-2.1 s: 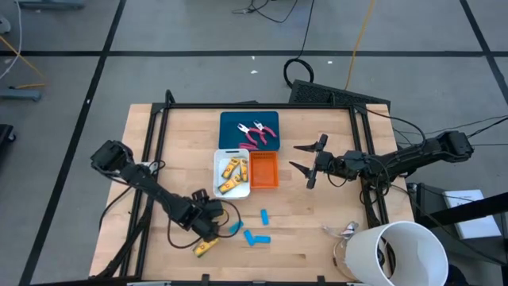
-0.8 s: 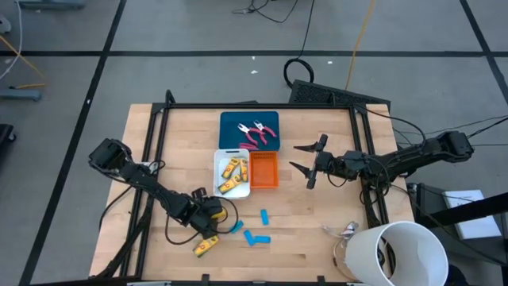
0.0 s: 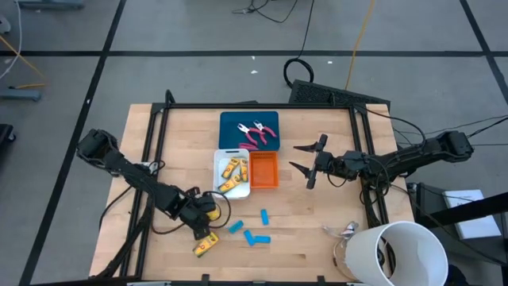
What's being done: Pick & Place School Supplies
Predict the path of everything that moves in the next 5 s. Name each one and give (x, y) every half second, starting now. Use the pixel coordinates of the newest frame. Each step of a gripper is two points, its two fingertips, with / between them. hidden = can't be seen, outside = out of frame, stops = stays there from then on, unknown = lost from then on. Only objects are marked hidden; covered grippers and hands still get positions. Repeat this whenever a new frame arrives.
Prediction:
yellow glue tube: (209, 214) (209, 209) (220, 187) (226, 169) (228, 158) (229, 156) (230, 159) (230, 162) (230, 165) hidden hidden
robot's left gripper: (210, 212)/(212, 220) (215, 208)/(217, 217) (227, 191)/(229, 199) (231, 167)/(234, 175) (229, 151)/(234, 159) (230, 154)/(235, 160) (228, 157)/(234, 162) (228, 161)/(234, 166) (229, 162)/(236, 169) (237, 158)/(245, 171) (245, 179)/(249, 197)

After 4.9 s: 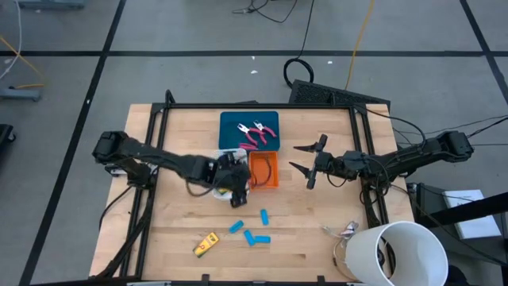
yellow glue tube: (206, 245) (206, 245) (206, 245) (206, 245) hidden (217, 245) hidden hidden hidden (221, 240) (223, 239)
robot's left gripper: (245, 171)/(250, 187) (216, 217)/(219, 235) (202, 232)/(207, 249) (199, 234)/(207, 249) (206, 231)/(204, 248) (220, 228)/(213, 244) (221, 231)/(215, 248) (220, 232)/(216, 245) (222, 231)/(218, 242) (225, 224)/(222, 235) (228, 221)/(224, 234)

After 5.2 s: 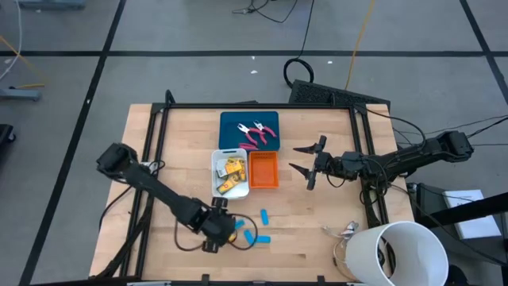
yellow glue tube: (223, 238) hidden hidden (225, 235) (225, 232) (223, 226) (224, 202) (228, 180) (231, 182) (231, 185) (232, 188)
robot's left gripper: (228, 221)/(226, 234) (228, 221)/(221, 237) (226, 221)/(220, 235) (224, 223)/(221, 233) (224, 223)/(222, 233) (226, 220)/(224, 230) (232, 198)/(232, 209) (231, 172)/(233, 181) (226, 177)/(229, 185) (226, 180)/(229, 189) (226, 178)/(228, 192)

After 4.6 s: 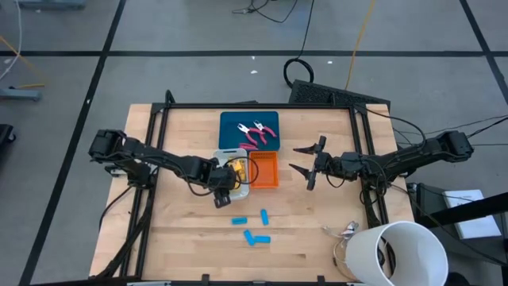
blue eraser: (240, 221) (240, 221) (240, 221) hidden hidden hidden hidden hidden (244, 217) (247, 201) (256, 180)
robot's left gripper: (226, 180)/(229, 190) (226, 178)/(229, 192) (239, 201)/(238, 218) (239, 212)/(239, 227) (237, 213)/(238, 228) (237, 214)/(238, 230) (237, 217)/(238, 230) (238, 220)/(239, 226) (239, 220)/(239, 224) (244, 206)/(244, 210) (255, 175)/(255, 178)
robot's right gripper: (290, 163)/(293, 150) (290, 163)/(293, 150) (290, 163)/(293, 150) (290, 163)/(293, 150) (290, 163)/(293, 150) (290, 163)/(293, 150) (290, 163)/(293, 150) (290, 163)/(293, 150) (290, 164)/(293, 150) (290, 163)/(293, 151) (282, 166)/(284, 157)

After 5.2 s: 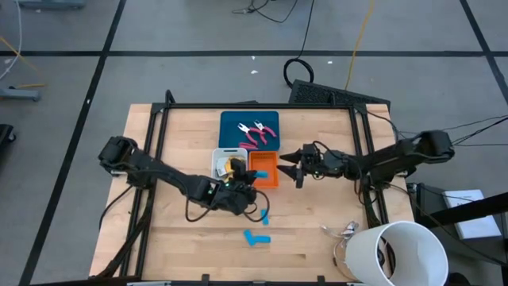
robot's left gripper: (257, 171)/(257, 174) (261, 168)/(261, 171) (257, 166)/(257, 169) (262, 166)/(262, 170) (263, 167)/(263, 170) (261, 174)/(262, 186) (260, 182)/(261, 193) (260, 183)/(261, 191) (251, 213)/(248, 220) (251, 235)/(247, 241) (255, 235)/(245, 246)
robot's right gripper: (277, 166)/(280, 157) (269, 173)/(271, 165) (269, 174)/(270, 165) (269, 173)/(270, 164) (269, 170)/(270, 167) (270, 169)/(271, 168) (271, 170)/(271, 169) (265, 173)/(266, 169) (265, 178)/(267, 167) (266, 185)/(267, 173) (266, 185)/(267, 173)

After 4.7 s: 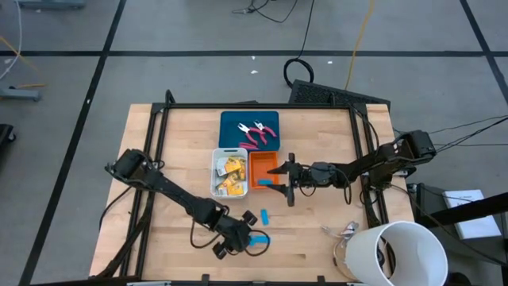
blue eraser: (249, 238) (249, 238) (249, 238) (252, 235) (254, 229) (257, 206) (260, 179) (260, 176) hidden hidden (263, 183)
robot's left gripper: (252, 240)/(245, 247) (256, 232)/(245, 244) (254, 235)/(246, 243) (252, 233)/(249, 236) (256, 228)/(253, 232) (262, 194)/(262, 199) (263, 175)/(263, 180) (264, 172)/(264, 176) (264, 168)/(264, 180) (265, 178)/(263, 196) (266, 207)/(261, 225)

